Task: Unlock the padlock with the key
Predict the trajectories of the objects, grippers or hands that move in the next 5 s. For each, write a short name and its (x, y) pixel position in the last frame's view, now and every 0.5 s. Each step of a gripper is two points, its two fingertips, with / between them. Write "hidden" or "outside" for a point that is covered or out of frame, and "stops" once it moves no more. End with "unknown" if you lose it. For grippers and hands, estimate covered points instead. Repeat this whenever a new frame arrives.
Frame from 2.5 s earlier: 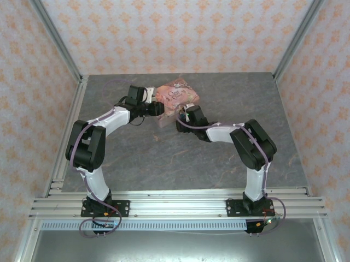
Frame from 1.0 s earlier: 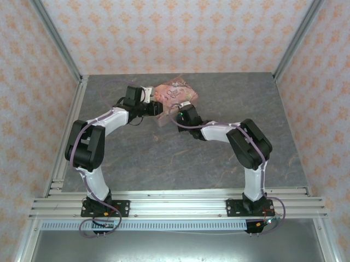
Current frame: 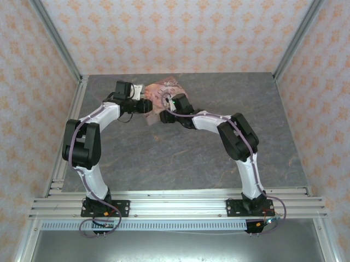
pink illustrated box: (165, 100) (157, 105) (157, 106) (159, 102) (160, 100) (161, 98) (162, 97) (162, 98) (162, 101) (161, 104) (160, 107)
small key with blue head: hidden (156, 124) (156, 125) (156, 121) (156, 118) (157, 116) (158, 115) (158, 115) (157, 115) (156, 117) (155, 121)
robot's left gripper: (147, 107)/(152, 107) (140, 109)/(145, 108) (141, 120)/(147, 119) (145, 126)/(150, 124) (149, 120)/(153, 116) (153, 117)/(156, 113) (155, 116)/(156, 114) (156, 116)/(158, 113) (157, 113)/(157, 112) (155, 120)/(155, 120) (153, 123)/(153, 123)
robot's right gripper: (161, 116)/(169, 114) (159, 122)/(159, 122) (161, 123)/(161, 123) (160, 119)/(160, 119) (160, 118)/(160, 118) (159, 115)/(159, 115) (160, 114)/(160, 114) (160, 115)/(160, 115) (159, 112)/(159, 112) (157, 114)/(163, 119) (164, 115)/(171, 119)

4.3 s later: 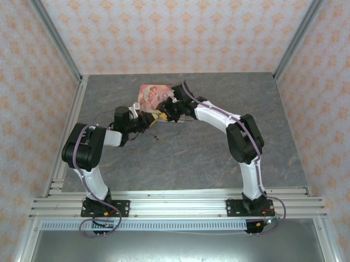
pink illustrated box: (161, 103) (160, 106) (160, 109) (159, 108) (159, 109) (159, 109) (157, 110) (156, 111) (156, 111) (156, 109) (156, 105)
small key with blue head: (156, 116) (156, 119) (155, 123) (153, 121) (155, 122) (155, 122) (153, 127) (152, 127) (152, 128) (152, 126) (153, 122)
robot's left gripper: (156, 117)/(156, 117) (153, 122)/(153, 122) (152, 123)/(152, 123) (151, 121)/(151, 121) (153, 123)/(153, 123) (154, 123)/(154, 123) (152, 129)/(152, 129) (151, 130)/(151, 130) (151, 129)/(151, 129) (151, 127)/(151, 127) (153, 122)/(153, 122)
robot's right gripper: (157, 111)/(161, 115) (162, 115)/(169, 120) (166, 112)/(174, 115) (168, 115)/(176, 118) (169, 116)/(176, 118) (169, 115)/(177, 118) (170, 115)/(177, 118) (170, 116)/(177, 118) (169, 115)/(176, 118) (166, 115)/(173, 119) (179, 113)/(187, 117)

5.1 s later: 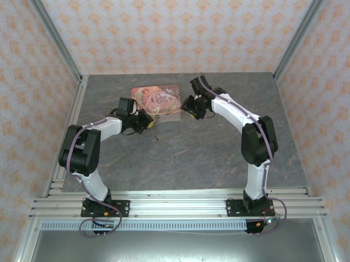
pink illustrated box: (156, 104) (154, 105) (151, 108) (149, 105) (144, 102) (144, 100) (148, 99) (151, 98) (152, 98) stops
small key with blue head: (154, 121) (151, 123) (148, 125) (144, 120) (134, 116) (133, 113) (140, 113) (146, 115) (150, 118) (155, 121) (162, 127)
small metal padlock: (157, 117) (154, 119) (151, 122) (147, 118) (138, 116) (137, 114) (143, 113) hidden hidden hidden hidden
robot's left gripper: (153, 122)/(153, 122) (150, 123)/(150, 123) (146, 128)/(146, 128) (141, 120)/(141, 120) (127, 117)/(127, 117) (132, 117)/(132, 117) (140, 115)/(140, 115) (149, 112)/(149, 111) (150, 114)/(150, 114) (151, 118)/(151, 118) (170, 135)/(170, 135)
robot's right gripper: (183, 110)/(190, 115) (182, 103)/(188, 108) (182, 104)/(189, 108) (179, 100)/(185, 106) (180, 109)/(186, 114) (170, 98)/(176, 104) (166, 99)/(172, 104) (167, 99)/(172, 103) (171, 98)/(178, 103) (186, 98)/(194, 103) (205, 117)/(217, 123)

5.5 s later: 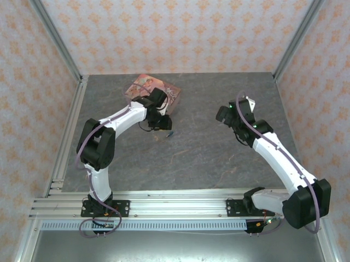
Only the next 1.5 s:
robot's left gripper: (165, 129)/(169, 129) (154, 112)/(168, 115) (118, 111)/(138, 113) (108, 115)/(128, 115)
robot's right gripper: (224, 113)/(243, 121) (239, 121)/(259, 128) (244, 120)/(263, 128) (242, 120)/(261, 127)

